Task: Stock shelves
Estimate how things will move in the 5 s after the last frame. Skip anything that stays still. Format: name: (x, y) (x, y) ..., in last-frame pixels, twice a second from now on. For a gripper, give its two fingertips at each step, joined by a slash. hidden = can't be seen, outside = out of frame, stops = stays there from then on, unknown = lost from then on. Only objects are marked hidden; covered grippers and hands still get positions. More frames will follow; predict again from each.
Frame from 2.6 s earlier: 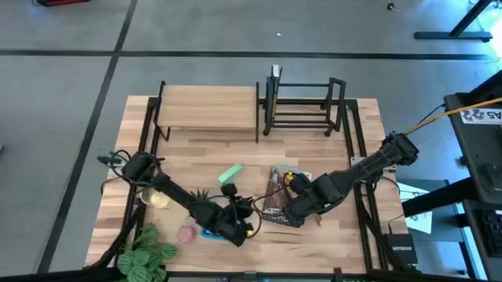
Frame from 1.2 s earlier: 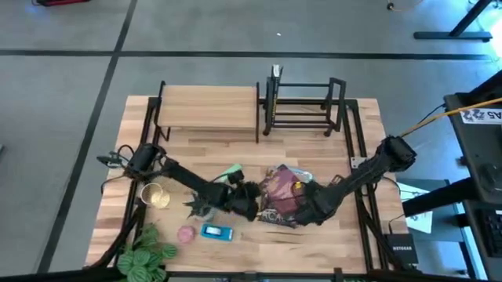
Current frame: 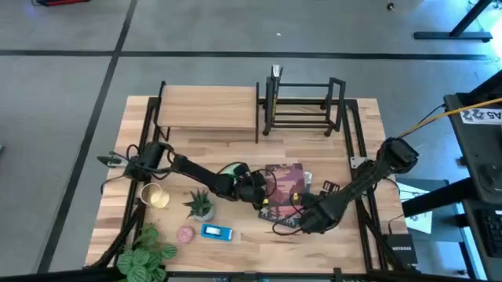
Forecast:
left gripper: (267, 193)/(266, 199) (267, 198)/(266, 204) (267, 202)/(267, 208) (268, 205)/(268, 211) (269, 208)/(269, 212) (270, 200)/(269, 204) (270, 189)/(269, 193) (272, 179)/(271, 183) (272, 184)/(271, 189) (271, 189)/(270, 193) (271, 189)/(271, 193)
right gripper: (296, 197)/(299, 203) (287, 203)/(290, 209) (287, 209)/(291, 213) (290, 215)/(294, 216) (293, 215)/(298, 214) (302, 208)/(306, 206) (307, 199)/(311, 197) (302, 202)/(305, 199) (305, 203)/(308, 200) (304, 195)/(307, 192) (300, 200)/(304, 197)

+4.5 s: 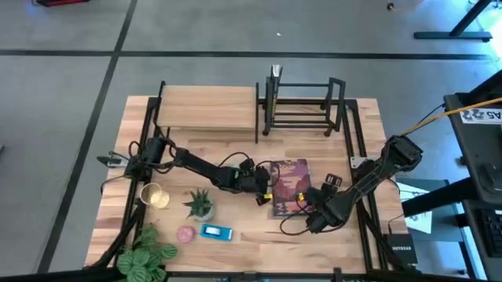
left gripper: (271, 189)/(270, 193) (271, 189)/(271, 193) (271, 189)/(271, 193) (272, 190)/(271, 194) (272, 191)/(271, 195) (271, 192)/(271, 197) (271, 194)/(270, 199) (271, 196)/(270, 201) (249, 202)/(249, 205) (232, 203)/(234, 206) (233, 200)/(235, 204)
right gripper: (304, 195)/(307, 192) (300, 200)/(304, 197) (302, 197)/(305, 194) (303, 197)/(306, 194) (303, 197)/(306, 194) (303, 198)/(306, 195) (304, 197)/(308, 194) (306, 197)/(309, 194) (291, 188)/(296, 190) (273, 157)/(282, 161) (264, 117)/(276, 119)

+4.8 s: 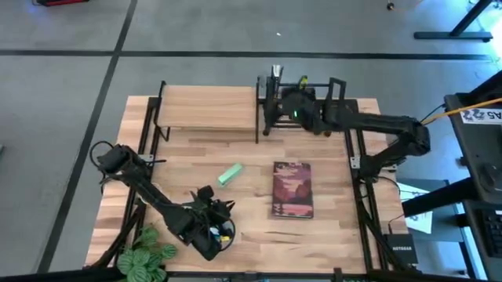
black The Outsiders book: (275, 96) (275, 96) (275, 96) (278, 92) (288, 108) (294, 156) (294, 185) (296, 190) (297, 193) (294, 198) (294, 196)
left gripper: (233, 201)/(235, 204) (233, 200)/(235, 203) (232, 200)/(235, 203) (232, 200)/(235, 203) (235, 200)/(237, 203) (253, 198)/(255, 202) (276, 192)/(276, 198) (279, 185)/(279, 192) (272, 185)/(273, 192) (251, 193)/(254, 198) (244, 192)/(247, 197)
right gripper: (264, 120)/(276, 121) (265, 113)/(276, 114) (265, 107)/(277, 107) (273, 101)/(279, 100) (286, 114)/(292, 110) (297, 158)/(302, 152) (295, 187)/(301, 182) (291, 197)/(297, 195) (286, 197)/(290, 193) (277, 197)/(281, 192) (274, 192)/(281, 187)

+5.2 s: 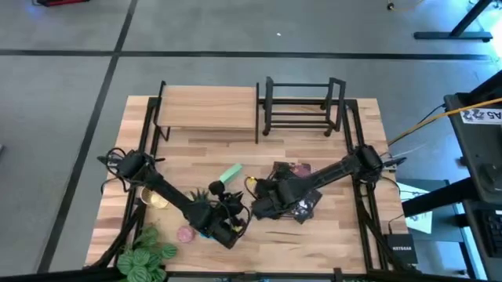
black The Outsiders book: (293, 195) (293, 194) (292, 193) (294, 190) (297, 187) (298, 185) (297, 185) (293, 188) stops
left gripper: (242, 192)/(245, 197) (254, 182)/(255, 187) (267, 172)/(265, 177) (269, 169)/(268, 174) (271, 166)/(270, 171) (272, 174)/(271, 179) (271, 190)/(270, 194) (271, 196)/(270, 200) stops
right gripper: (272, 190)/(281, 186) (290, 199)/(296, 195) (307, 208)/(311, 204) (309, 209)/(313, 206) (311, 211)/(315, 208) (312, 206)/(316, 203) (313, 196)/(315, 193) (309, 196)/(312, 193) stops

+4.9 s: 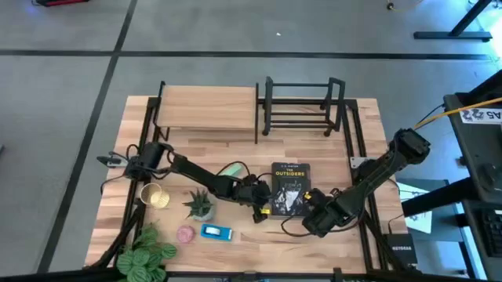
left gripper: (271, 195)/(271, 199) (271, 189)/(271, 194) (271, 186)/(271, 191) (271, 180)/(271, 184) (271, 175)/(270, 180) (258, 173)/(257, 176) (224, 163)/(223, 165) (193, 152)/(192, 155) (193, 153)/(193, 155) (194, 154)/(193, 156) (197, 156)/(196, 158)
right gripper: (309, 197)/(311, 193) (309, 194)/(311, 191) (310, 193)/(312, 189) (308, 187)/(311, 184) (309, 181)/(311, 178) (313, 180)/(315, 177) (320, 173)/(321, 171) (325, 164)/(325, 162) (320, 166)/(320, 164) (316, 168)/(316, 165) (309, 157)/(310, 155)

